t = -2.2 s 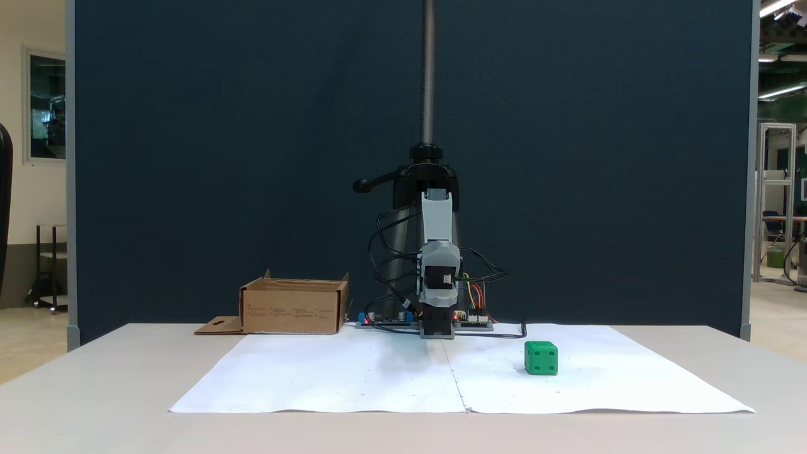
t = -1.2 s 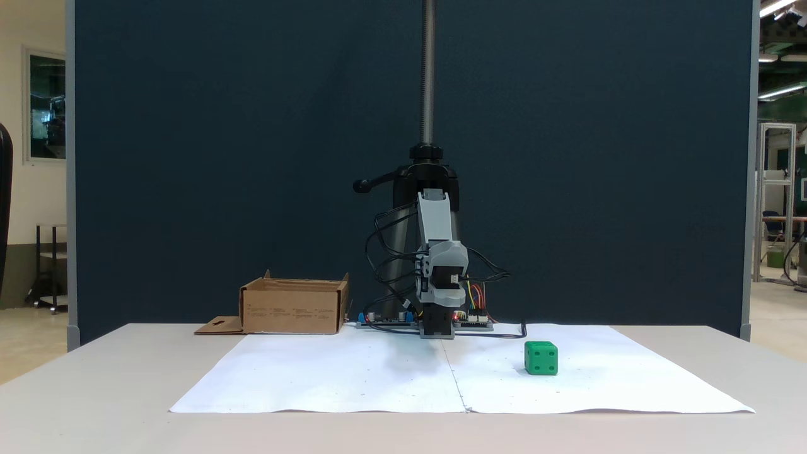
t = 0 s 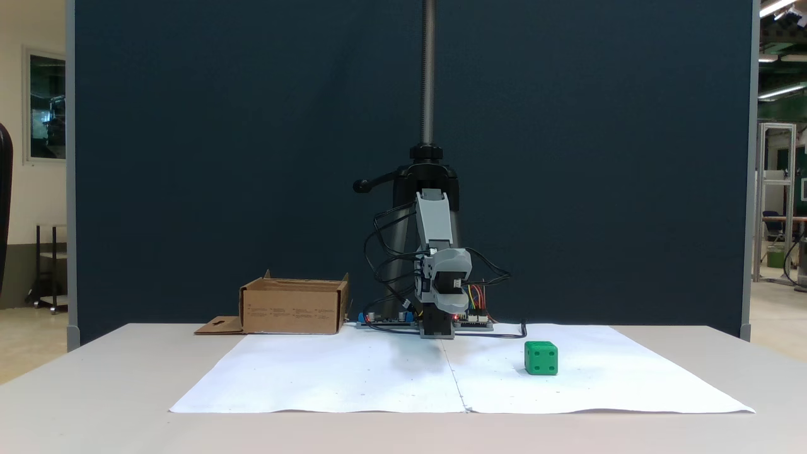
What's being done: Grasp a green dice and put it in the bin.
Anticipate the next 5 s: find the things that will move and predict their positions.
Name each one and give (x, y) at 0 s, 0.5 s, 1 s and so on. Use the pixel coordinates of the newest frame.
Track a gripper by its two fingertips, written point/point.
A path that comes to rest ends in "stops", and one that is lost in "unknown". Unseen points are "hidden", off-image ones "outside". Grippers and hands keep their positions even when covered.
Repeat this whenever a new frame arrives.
gripper: (462, 242)/(463, 282) (471, 247)/(470, 286) (477, 238)/(481, 269) (508, 291)/(507, 295) (523, 292)/(521, 292) (547, 306)/(543, 305) (565, 322)/(557, 317) (568, 332)/(559, 325) (569, 353)/(560, 342) (570, 369)/(560, 357) (561, 382)/(553, 368)

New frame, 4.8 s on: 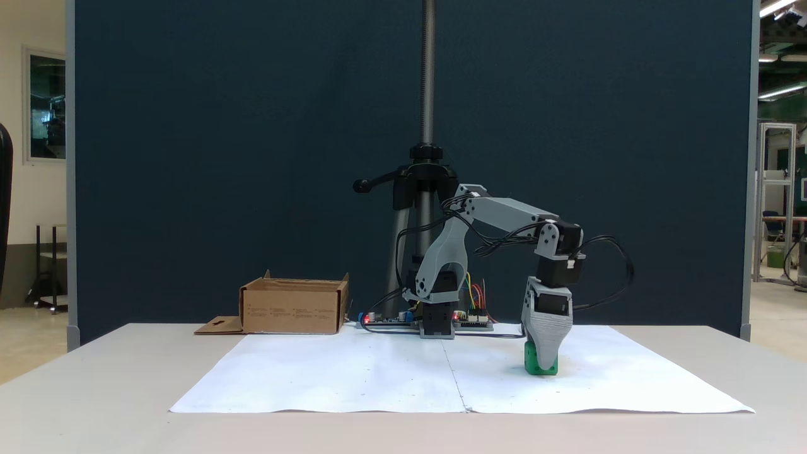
green dice: (541, 358) (541, 358) (541, 358) (541, 358) (540, 357) (540, 357) (540, 357) (541, 358) (537, 354) (464, 295) (383, 261)
gripper: (569, 377)/(559, 364) (551, 388)/(545, 373) (562, 388)/(554, 374) (570, 384)/(561, 372) (573, 379)/(565, 370) (574, 379)/(566, 371) (567, 382)/(560, 374) (566, 382)/(559, 374) (561, 376)/(557, 371) (458, 304)/(470, 308) (339, 263)/(356, 272)

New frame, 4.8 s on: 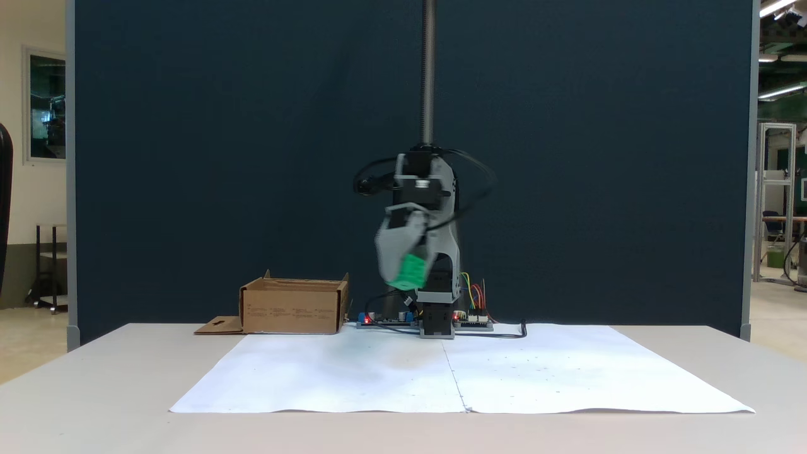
green dice: (409, 272) (345, 244) (315, 240) (304, 265) hidden hidden hidden hidden hidden hidden hidden
gripper: (386, 273)/(402, 280) (299, 240)/(315, 251) (287, 221)/(299, 232) (276, 262)/(291, 269) (258, 269)/(287, 282) (252, 224)/(277, 244) (257, 181)/(279, 213) (373, 261)/(390, 288) (447, 310)/(450, 336) (447, 293)/(451, 328) (439, 281)/(444, 318)

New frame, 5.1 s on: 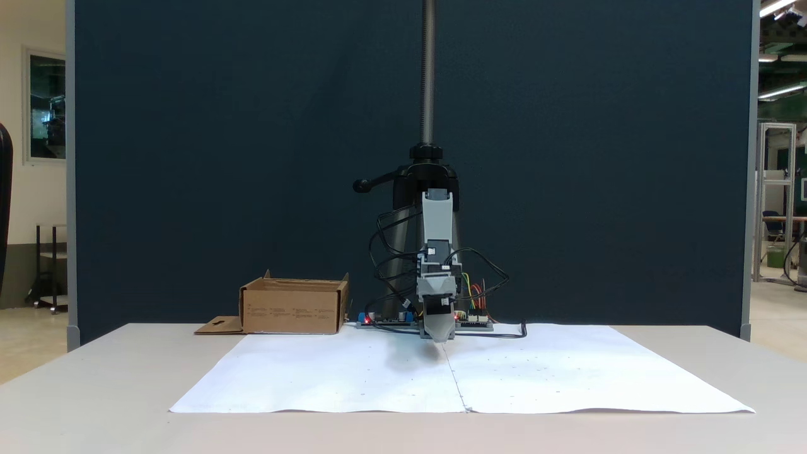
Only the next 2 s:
gripper: (439, 279)/(444, 317) (433, 257)/(439, 299) (434, 248)/(439, 290) (436, 245)/(442, 287) (441, 231)/(447, 274)

